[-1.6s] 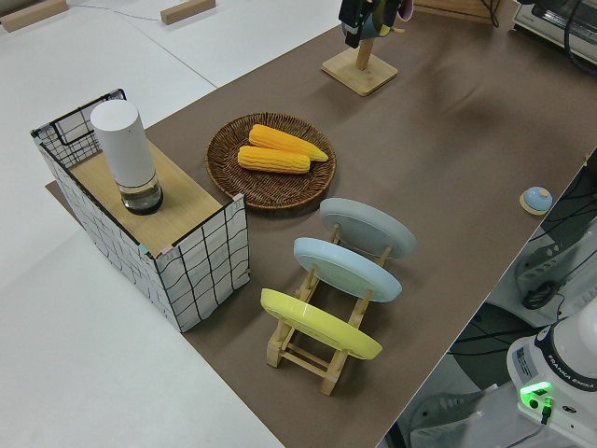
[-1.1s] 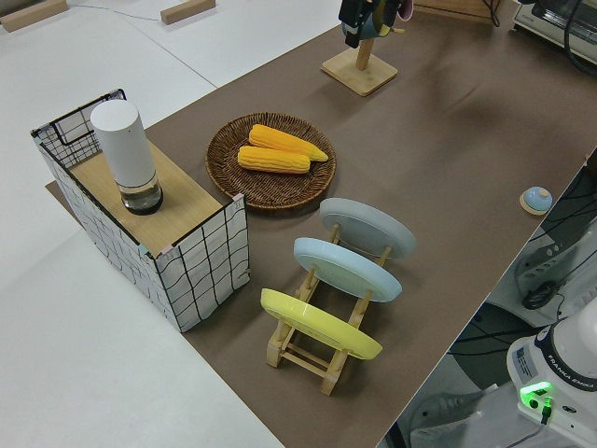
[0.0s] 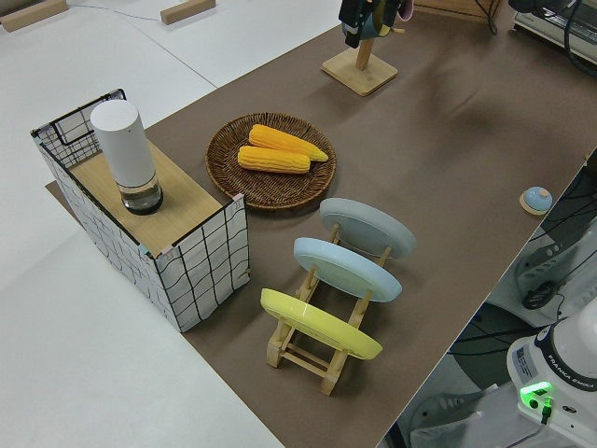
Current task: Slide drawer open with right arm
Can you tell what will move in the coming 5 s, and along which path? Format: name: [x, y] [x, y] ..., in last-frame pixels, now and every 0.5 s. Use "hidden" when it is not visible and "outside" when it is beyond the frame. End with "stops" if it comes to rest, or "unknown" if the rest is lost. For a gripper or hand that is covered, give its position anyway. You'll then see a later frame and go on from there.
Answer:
wooden drawer: [455, 6] [456, 6] [457, 5] [458, 5] [459, 4] [462, 4] [464, 4] [466, 4] stops

